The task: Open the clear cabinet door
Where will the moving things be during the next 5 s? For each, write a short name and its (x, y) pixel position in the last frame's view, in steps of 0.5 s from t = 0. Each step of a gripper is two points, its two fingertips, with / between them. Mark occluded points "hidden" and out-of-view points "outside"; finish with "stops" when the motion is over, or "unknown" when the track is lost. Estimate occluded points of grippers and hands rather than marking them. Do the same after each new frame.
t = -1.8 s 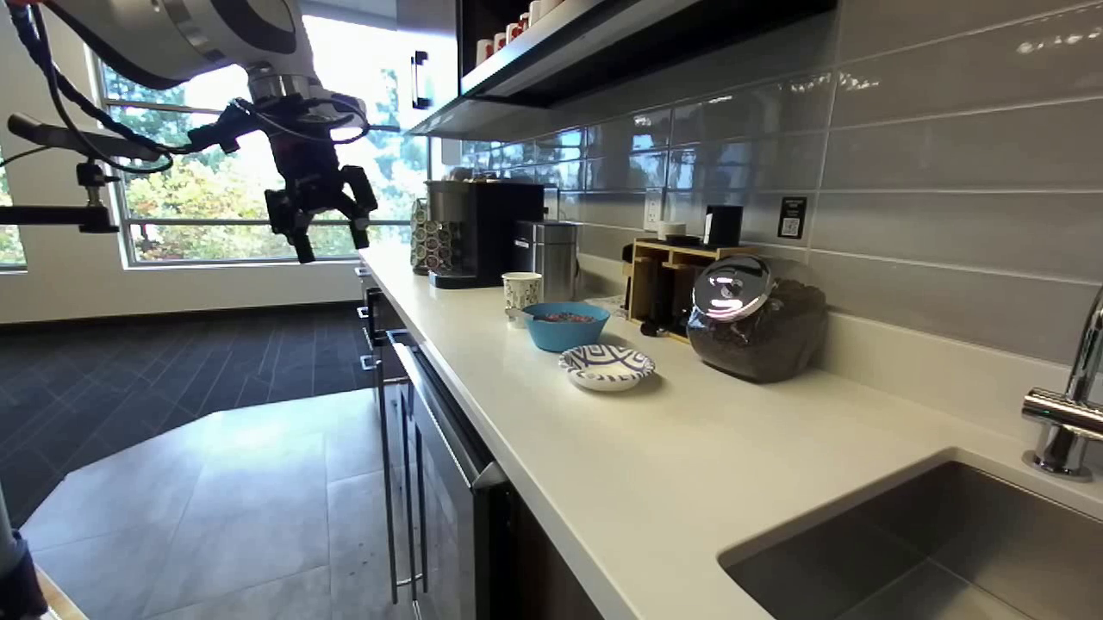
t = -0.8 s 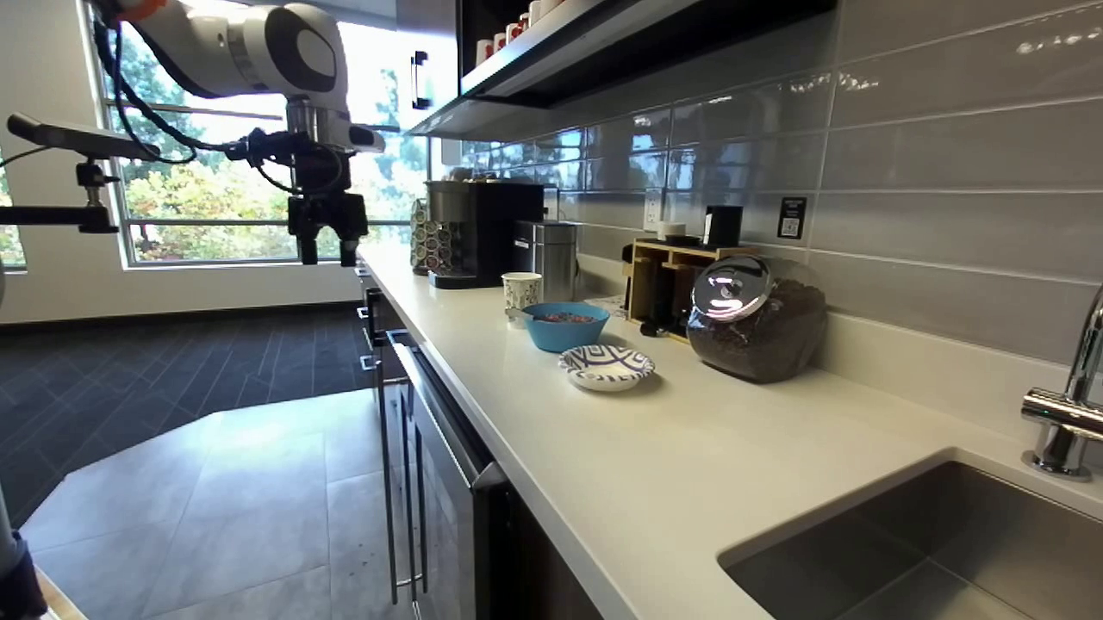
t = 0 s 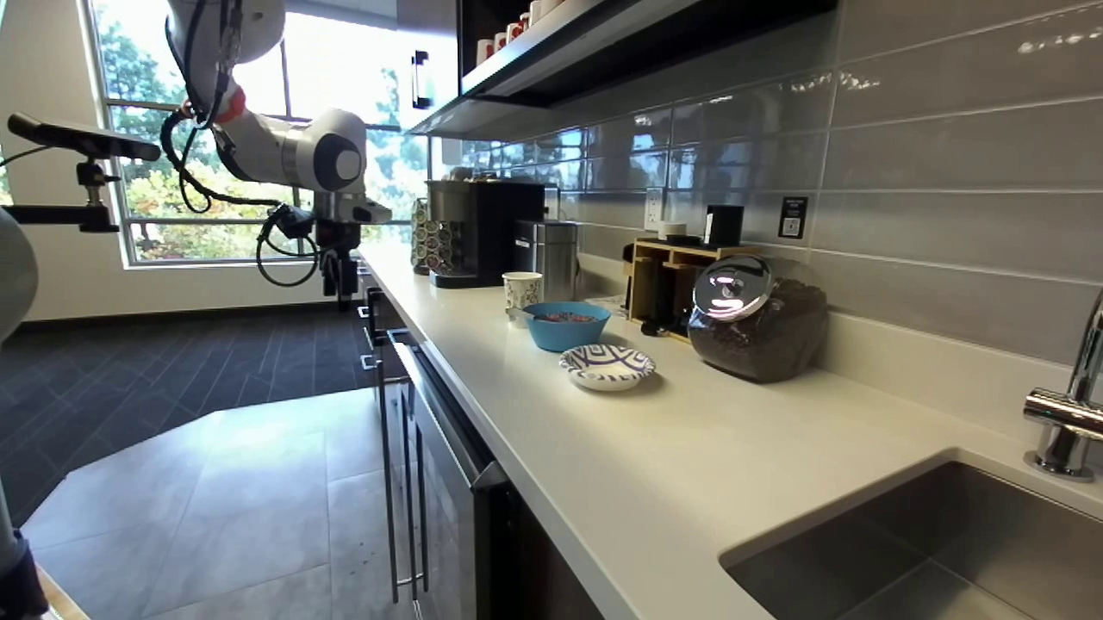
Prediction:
gripper: (345, 311)/(331, 296) (348, 314)/(336, 299) (352, 344)/(348, 327) (367, 362)/(368, 344) (378, 371)/(379, 362) (383, 373)/(383, 364) (384, 371)/(384, 368) (357, 377)/(355, 375) (305, 386)/(302, 384) (330, 379)/(325, 375) (359, 357)/(355, 347)

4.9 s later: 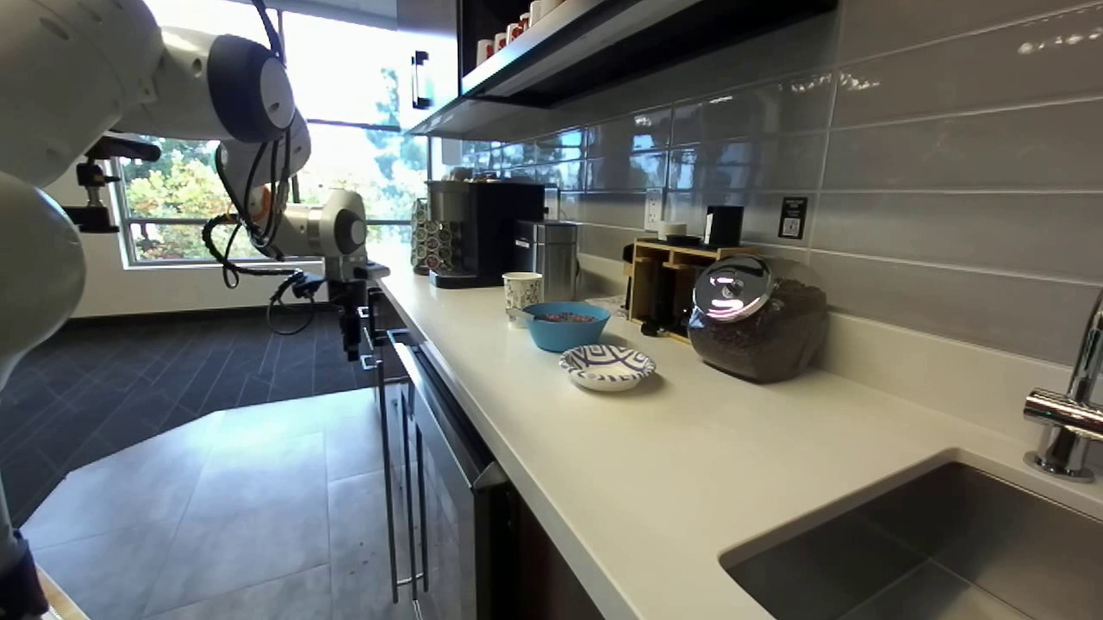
gripper: (355, 359)/(350, 350) (372, 358)/(380, 346) (363, 365)/(378, 353) (365, 367)/(382, 355) (362, 373)/(384, 364) (373, 367)/(381, 364) stops

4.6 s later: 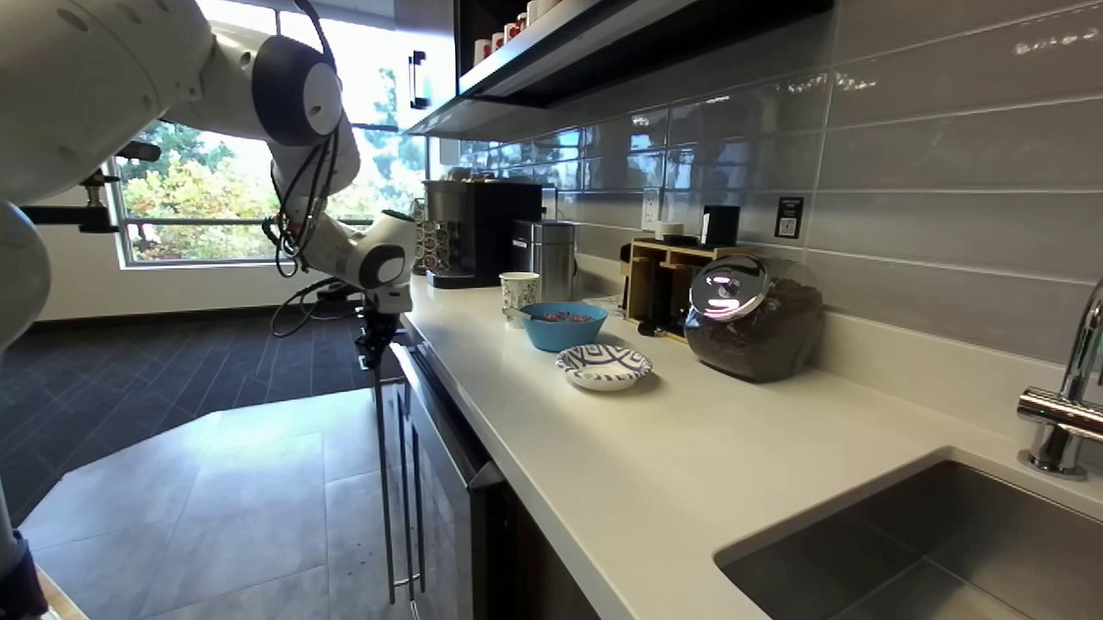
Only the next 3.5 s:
glass cabinet door with steel frame: (441, 517) (436, 517) (399, 527) (382, 532) (374, 535) (380, 533) (390, 529) (396, 527)
gripper: (371, 367)/(375, 364) (368, 367)/(371, 363) (291, 382)/(294, 378) (225, 405)/(228, 402) (182, 428)/(188, 427) (233, 389)/(248, 389) (289, 345)/(307, 339) (329, 298)/(336, 294)

